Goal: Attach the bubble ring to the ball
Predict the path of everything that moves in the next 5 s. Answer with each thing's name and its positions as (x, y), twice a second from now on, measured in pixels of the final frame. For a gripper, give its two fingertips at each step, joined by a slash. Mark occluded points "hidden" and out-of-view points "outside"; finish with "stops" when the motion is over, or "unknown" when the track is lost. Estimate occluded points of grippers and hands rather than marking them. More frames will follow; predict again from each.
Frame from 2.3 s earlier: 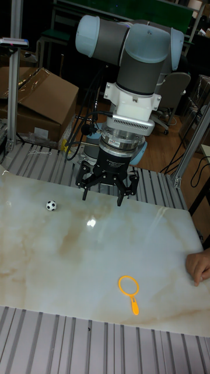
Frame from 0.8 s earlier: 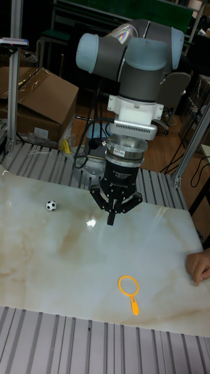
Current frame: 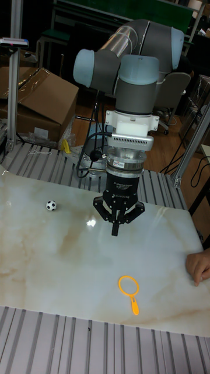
orange bubble ring: (130, 294) (130, 294) (130, 294) (130, 294) (130, 294) (130, 294) (130, 294) (131, 294) (133, 294) (126, 289) (118, 283)
black two-finger gripper: (113, 235)/(116, 236) (112, 231)/(115, 232) (111, 242)/(115, 243) (110, 262)/(117, 263) (109, 276)/(120, 278) (116, 287)/(129, 288) (123, 297)/(137, 298) (128, 304)/(142, 305) (131, 309)/(141, 310) (124, 304)/(133, 306) (113, 298)/(122, 300)

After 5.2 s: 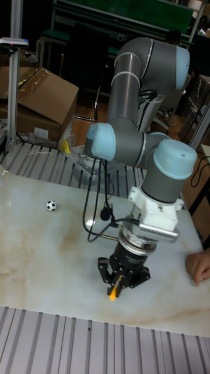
orange bubble ring: (115, 280) (96, 266) (77, 253) (63, 236) (57, 217) (52, 209) (50, 204) (51, 204) (52, 203) (52, 205) (51, 209)
black two-finger gripper: (109, 295)/(117, 297) (91, 280)/(99, 282) (72, 266)/(81, 268) (58, 249)/(67, 251) (51, 229)/(59, 230) (46, 221)/(55, 222) (44, 215)/(52, 216) (45, 214)/(53, 215) (46, 213)/(54, 214) (46, 215)/(54, 216) (45, 219)/(53, 220)

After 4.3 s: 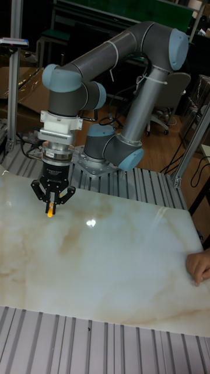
orange bubble ring: (52, 203) (51, 207) (50, 211) (50, 212) stops
black two-finger gripper: (47, 213)/(54, 214) (46, 217)/(53, 218) (45, 221)/(52, 222) (45, 220)/(53, 221) (44, 218)/(53, 219) (44, 216)/(52, 217) (43, 215)/(49, 216) (42, 214)/(46, 215) (50, 225)/(54, 226) (65, 240)/(69, 241) (79, 249)/(83, 250)

